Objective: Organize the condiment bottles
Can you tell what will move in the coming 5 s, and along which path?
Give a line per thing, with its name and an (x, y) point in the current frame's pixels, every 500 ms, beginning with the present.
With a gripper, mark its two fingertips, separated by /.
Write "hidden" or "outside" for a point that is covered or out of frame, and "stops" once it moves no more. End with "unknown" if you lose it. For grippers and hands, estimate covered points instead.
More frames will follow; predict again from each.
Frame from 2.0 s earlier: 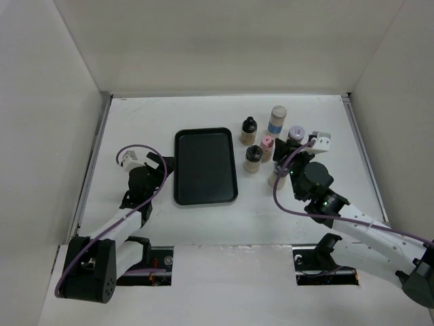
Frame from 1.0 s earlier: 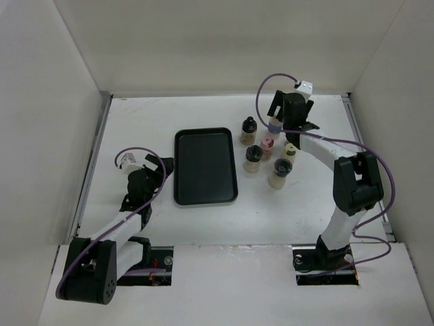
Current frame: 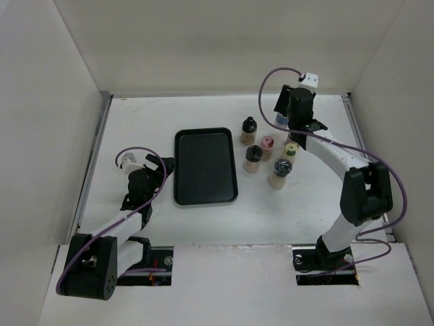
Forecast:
tall blue-label bottle: (284, 109) (239, 100) (220, 134) stops
pale jar with black cap: (253, 159) (253, 159) (253, 159) (253, 159) (253, 159) (253, 159) (252, 159) (221, 148) (191, 142) stops
robot's left gripper: (159, 172)/(171, 158) (159, 170)/(171, 157) (159, 170)/(171, 157) (159, 170)/(171, 157) (159, 170)/(171, 157) (159, 170)/(171, 157) (159, 171)/(171, 157) (157, 171)/(169, 157) (151, 174)/(162, 159) stops
robot's right gripper: (281, 99)/(296, 103) (236, 88)/(252, 87) (212, 124)/(226, 121) (209, 119)/(229, 115) (248, 121)/(268, 121) (244, 152)/(264, 150) (244, 154)/(259, 152) (218, 145)/(234, 140) (180, 140)/(195, 134) (179, 137)/(195, 131) (207, 123)/(212, 121)

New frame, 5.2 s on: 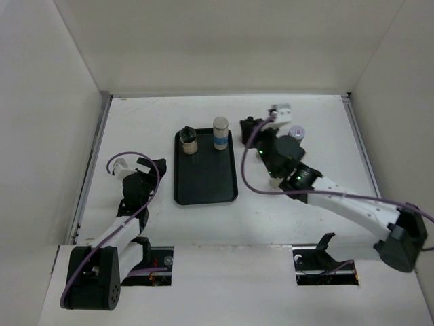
pale grinder with clear grey cap: (280, 173) (280, 173) (277, 172) (251, 164) (208, 157) (184, 160) stops
robot's right gripper: (241, 120)/(245, 120) (277, 153)/(301, 158) (271, 161)/(288, 163) (247, 149)/(264, 148) (188, 150)/(203, 145) (173, 150)/(188, 144) (169, 149)/(189, 141) (229, 124)/(235, 123) (240, 124)/(258, 122) (242, 124)/(260, 123) (246, 128)/(262, 127)

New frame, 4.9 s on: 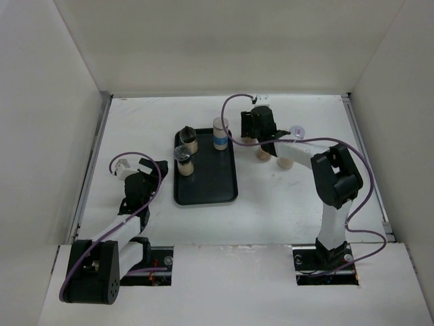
brown spice bottle with black knob cap: (249, 131) (242, 138) (210, 159) (204, 160) stops
short jar with grey-white lid: (295, 137) (295, 137) (295, 137) (295, 137) (295, 137) hidden hidden hidden (270, 125) (230, 155) (221, 156)
robot's right gripper: (244, 127)/(259, 126) (232, 130)/(248, 127) (201, 159)/(216, 153) (196, 157)/(212, 152) (218, 143)/(231, 140) (287, 117)/(307, 125) (288, 127)/(305, 133) (292, 127)/(306, 132) (259, 114)/(276, 116) (218, 147)/(233, 145) (213, 149)/(228, 146)

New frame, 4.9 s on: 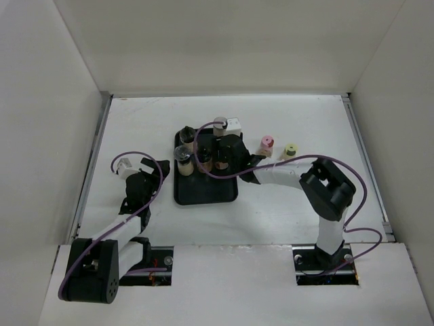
pink-capped shaker: (266, 148) (266, 148) (266, 148) (266, 148) (241, 155) (197, 181) (194, 182) stops
yellow-capped shaker: (288, 156) (288, 156) (288, 156) (288, 156) (288, 156) (288, 156) (288, 156) (288, 156) (288, 156) (288, 156) (243, 169)
robot's right gripper: (213, 149)/(228, 147) (215, 134)/(238, 132) (258, 131)/(274, 133) (262, 141)/(273, 142) (239, 150)/(251, 148) (193, 177)/(204, 172) (186, 181)/(204, 171) (272, 136)/(291, 141) (285, 144)/(304, 149) (284, 144)/(296, 148) (240, 159)/(252, 158)

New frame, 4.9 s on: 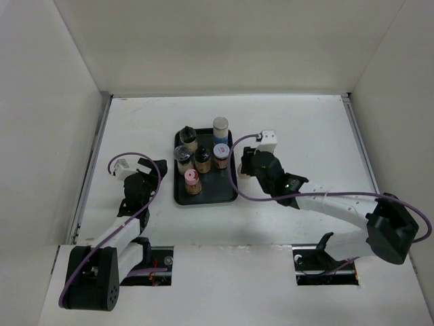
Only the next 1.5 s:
yellow-capped shaker: (245, 168) (222, 178) stops
robot's right gripper: (243, 157)/(255, 156) (212, 170)/(224, 166) (203, 173)/(224, 165) (249, 153)/(271, 156)

